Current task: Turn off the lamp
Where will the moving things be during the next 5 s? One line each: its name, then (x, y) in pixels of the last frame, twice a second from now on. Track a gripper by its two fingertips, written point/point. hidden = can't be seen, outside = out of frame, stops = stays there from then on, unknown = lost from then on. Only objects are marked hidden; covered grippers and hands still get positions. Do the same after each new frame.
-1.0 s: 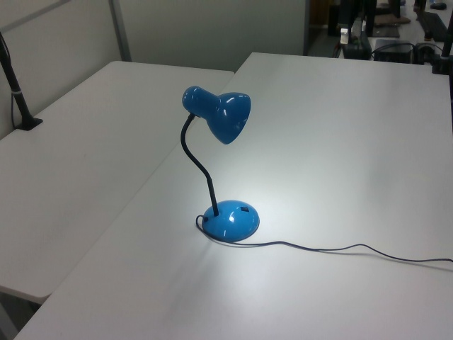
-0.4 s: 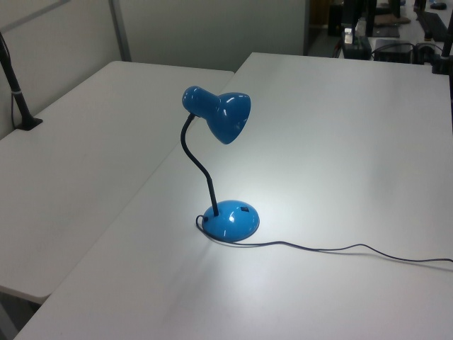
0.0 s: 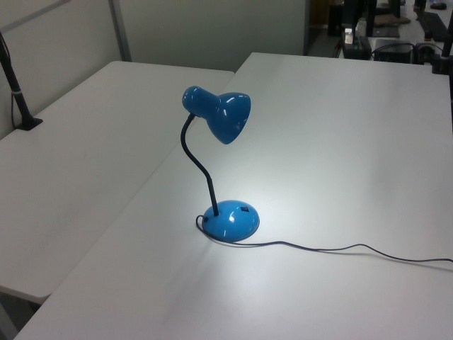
gripper: (362, 36)/(351, 44) (368, 35)/(356, 43) (368, 37)/(357, 44) (362, 47)/(361, 47) (352, 65)/(352, 65) (345, 88)/(345, 88) (310, 128)/(310, 129) (282, 163)/(282, 164) (271, 183)/(271, 183) (255, 197)/(255, 197) (248, 208)/(248, 208)

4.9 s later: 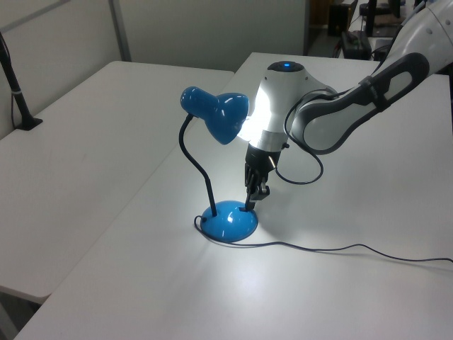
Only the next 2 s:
gripper: (250, 208)/(250, 208) (245, 208)/(245, 208) (247, 212)/(247, 212) (276, 175)/(276, 175) (332, 85)/(332, 86)

